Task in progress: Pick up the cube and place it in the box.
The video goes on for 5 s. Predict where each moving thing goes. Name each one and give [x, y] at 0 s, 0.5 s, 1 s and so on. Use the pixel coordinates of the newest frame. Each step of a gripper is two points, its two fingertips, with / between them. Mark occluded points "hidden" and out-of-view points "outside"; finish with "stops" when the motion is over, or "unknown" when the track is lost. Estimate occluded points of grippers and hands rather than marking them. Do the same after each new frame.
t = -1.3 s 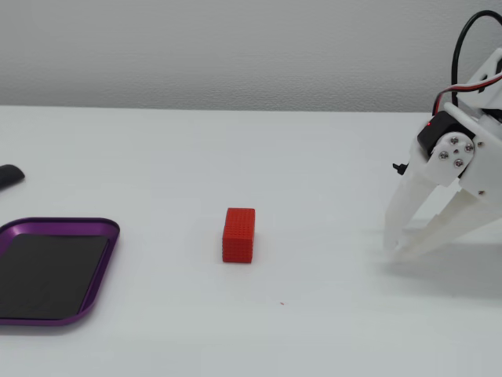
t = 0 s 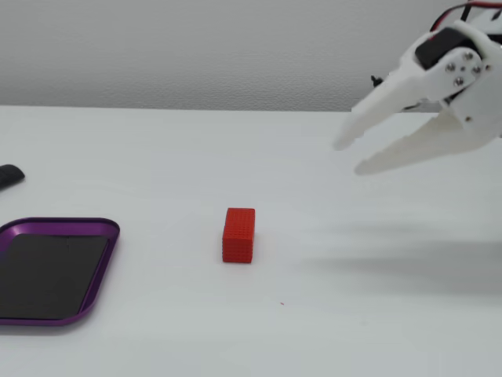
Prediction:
red block: [238, 235] [238, 235] [238, 235] [238, 235] [244, 235] [247, 205] [197, 170] [106, 178] [55, 255] [38, 281] [35, 281]
white robot gripper: [336, 148]/[357, 171] [266, 180]/[319, 197] [206, 205]/[285, 218] [195, 205]/[273, 221] [215, 224]/[277, 236] [226, 201]/[269, 211] [175, 161]/[219, 179] [82, 161]/[133, 188] [32, 217]/[88, 238] [42, 175]/[114, 197] [132, 120]/[212, 139]

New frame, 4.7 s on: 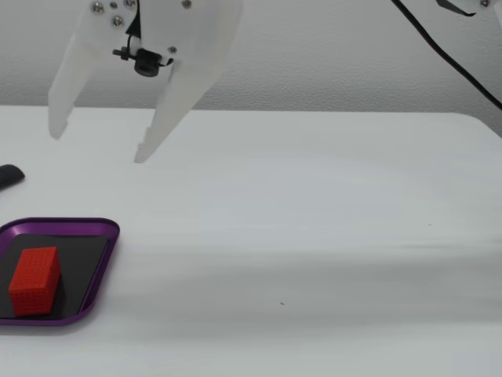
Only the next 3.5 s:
white robot gripper: [56, 137]/[137, 162] [183, 108]/[262, 124] [270, 130]/[333, 162] [333, 161]/[379, 197] [361, 204]/[387, 225] [384, 238]/[394, 247] stops

